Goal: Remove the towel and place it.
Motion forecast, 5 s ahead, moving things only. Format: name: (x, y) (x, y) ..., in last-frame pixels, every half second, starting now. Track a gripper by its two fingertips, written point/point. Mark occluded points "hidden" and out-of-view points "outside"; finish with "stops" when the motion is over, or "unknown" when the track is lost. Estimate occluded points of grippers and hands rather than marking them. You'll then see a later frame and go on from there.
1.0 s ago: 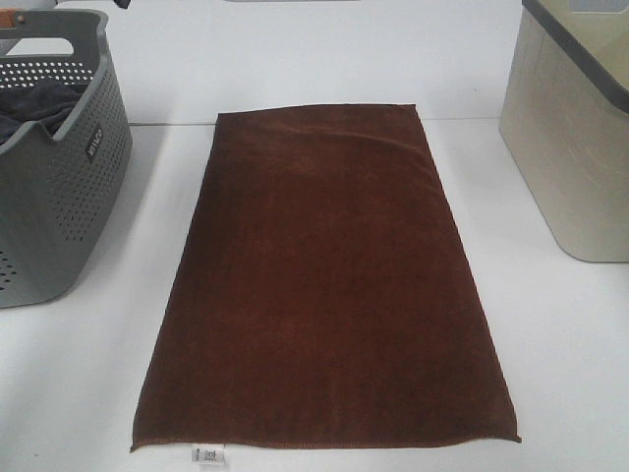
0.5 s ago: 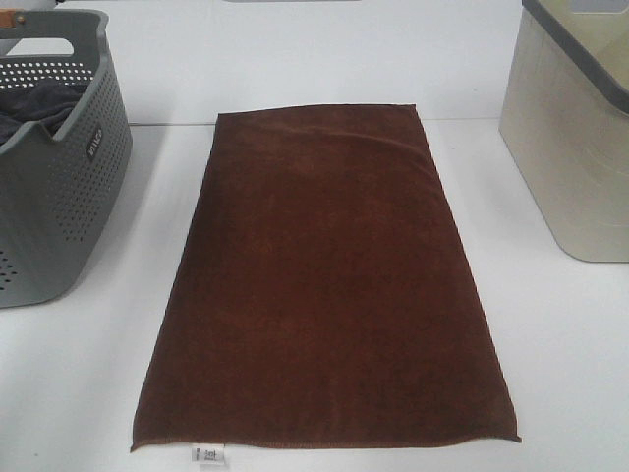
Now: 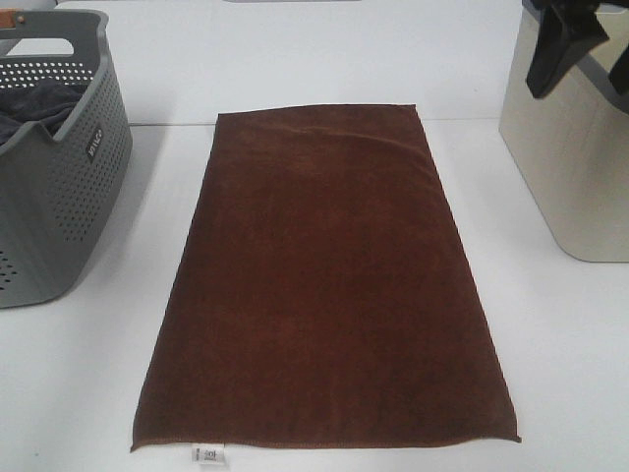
right gripper: (537, 96)/(618, 91) (622, 280)/(627, 277) outside outside outside outside outside outside outside outside outside

